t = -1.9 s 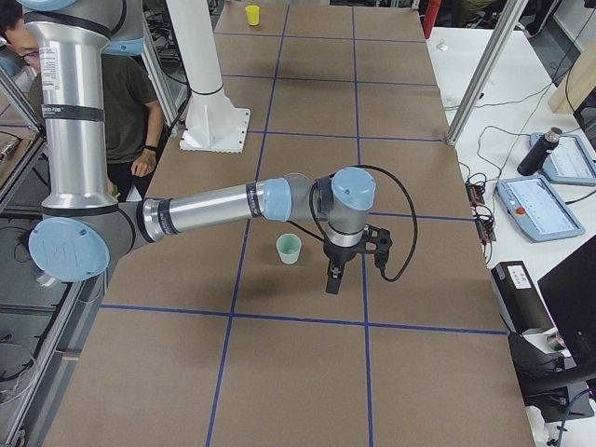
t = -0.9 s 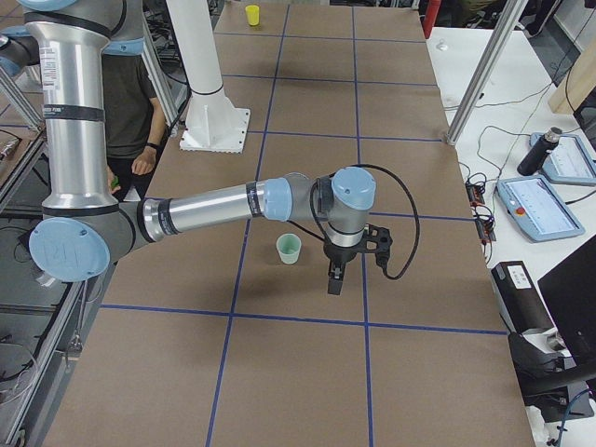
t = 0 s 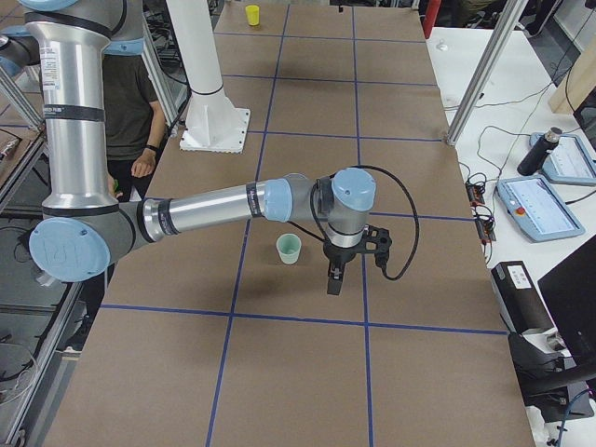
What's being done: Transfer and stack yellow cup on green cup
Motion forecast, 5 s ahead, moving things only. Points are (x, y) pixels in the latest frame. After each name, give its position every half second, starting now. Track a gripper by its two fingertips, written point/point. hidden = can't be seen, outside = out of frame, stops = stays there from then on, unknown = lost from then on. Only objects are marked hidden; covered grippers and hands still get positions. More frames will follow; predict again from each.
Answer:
robot's left gripper: (331, 8)/(338, 15) (332, 13)/(343, 20) (323, 13)/(336, 21) (305, 19)/(320, 24) (286, 18)/(300, 20) (272, 20)/(287, 20) (261, 23)/(275, 23) (254, 25)/(268, 26) (253, 23)/(267, 23) (249, 25)/(263, 24) (246, 23)/(260, 21)
robot's right gripper: (335, 262)/(332, 292) (336, 261)/(334, 291) (340, 258)/(340, 288) (342, 252)/(343, 281) (342, 246)/(344, 275) (341, 241)/(345, 269) (341, 240)/(346, 268) stops

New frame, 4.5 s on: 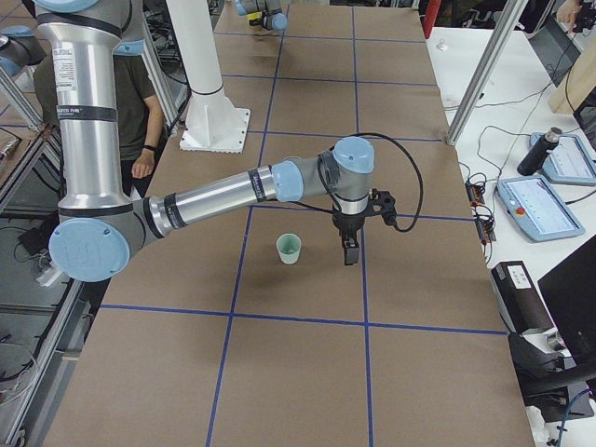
robot's left gripper: (250, 25)/(263, 24) (246, 23)/(260, 21) (244, 24)/(258, 22) (242, 23)/(255, 21) (242, 19)/(255, 18) (242, 19)/(255, 17) (242, 19)/(255, 17) (243, 16)/(253, 15) (243, 0)/(253, 0) outside outside

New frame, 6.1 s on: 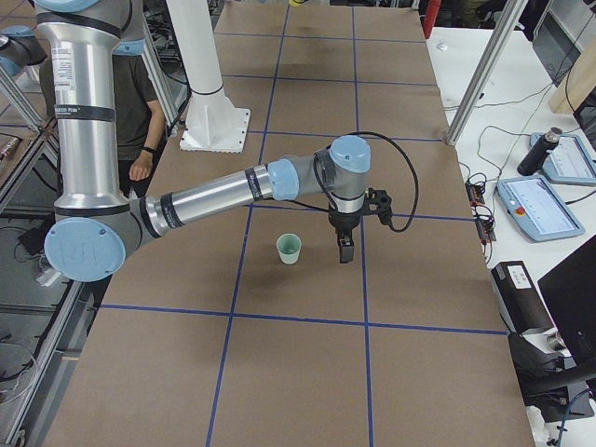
yellow cup: (296, 0) (326, 10) (355, 21) (384, 31) (385, 50) (386, 67) hidden hidden (356, 91) stops
robot's left gripper: outside/(299, 2) outside/(325, 4) (353, 10)/(362, 17) (378, 29)/(386, 38) (389, 46)/(393, 55) (384, 67)/(382, 74) (372, 79)/(367, 85) (366, 83)/(356, 91) (361, 84)/(350, 92) stops
robot's right gripper: (339, 234)/(344, 261) (340, 232)/(345, 259) (343, 220)/(349, 247) (351, 208)/(358, 234) (354, 195)/(364, 220) (360, 174)/(371, 197) (368, 133)/(380, 154) (378, 102)/(386, 123) (374, 85)/(380, 107) (375, 78)/(380, 100) (366, 76)/(371, 97)

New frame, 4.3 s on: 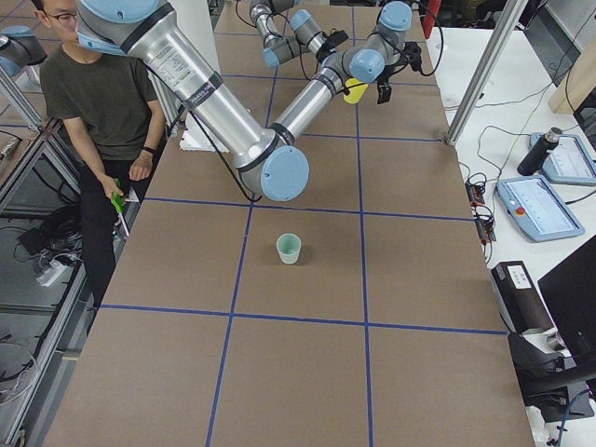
yellow cup: (355, 90) (354, 90) (353, 90) (353, 91) (352, 91) (352, 91) (351, 91) (350, 90) (348, 86) (355, 92) (364, 99)
robot's right gripper: (374, 80)/(380, 102) (370, 76)/(375, 98) (360, 77)/(365, 98) (358, 79)/(363, 99) (357, 80)/(362, 101) (356, 80)/(361, 99) (357, 85)/(359, 94) (357, 85)/(359, 93) (356, 87)/(357, 88) (357, 89)/(357, 90) (371, 101)/(371, 102)

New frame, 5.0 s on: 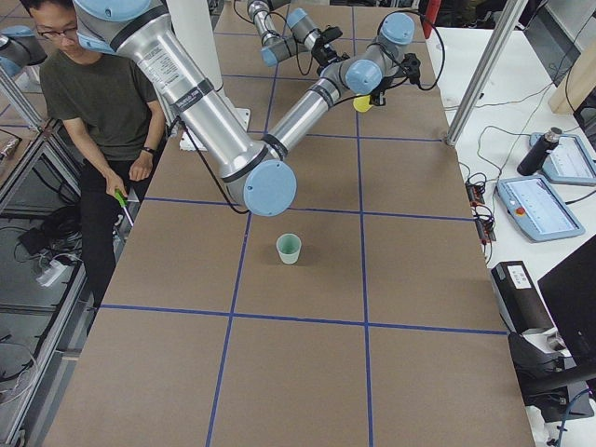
yellow cup: (364, 99) (343, 138) (323, 177) (308, 208) (306, 220) (303, 229) (299, 233) (295, 236) (292, 240) (289, 242) (289, 244)
robot's left gripper: (355, 77)/(340, 87) (366, 78)/(355, 88) (375, 80)/(371, 89) (383, 64)/(382, 75) (392, 35)/(388, 47) (393, 22)/(389, 34) (394, 22)/(389, 33) (394, 21)/(389, 32) (395, 19)/(390, 30) stops
robot's right gripper: (371, 101)/(371, 102) (366, 140)/(366, 141) (325, 188)/(325, 189) (311, 212)/(311, 213) (312, 228)/(313, 229) (303, 233)/(303, 234) (294, 237)/(294, 239) (296, 240)/(296, 241) (297, 244)/(297, 245) (295, 241)/(295, 246) (295, 227)/(298, 251)

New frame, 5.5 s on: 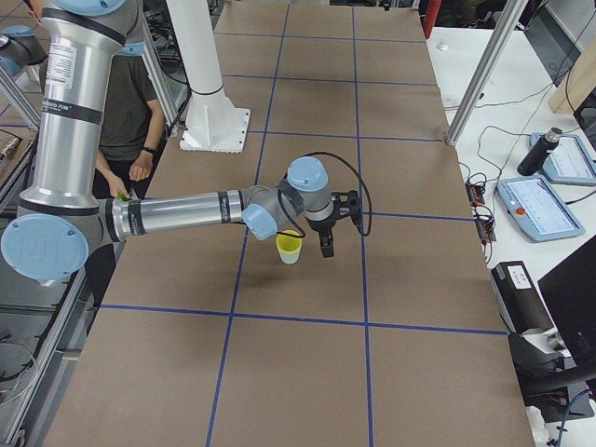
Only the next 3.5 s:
robot's left gripper: (389, 2)/(384, 13) outside/(357, 1) outside stops
robot's right gripper: (326, 226)/(329, 253) (351, 241)/(354, 270) (353, 255)/(353, 285) stops

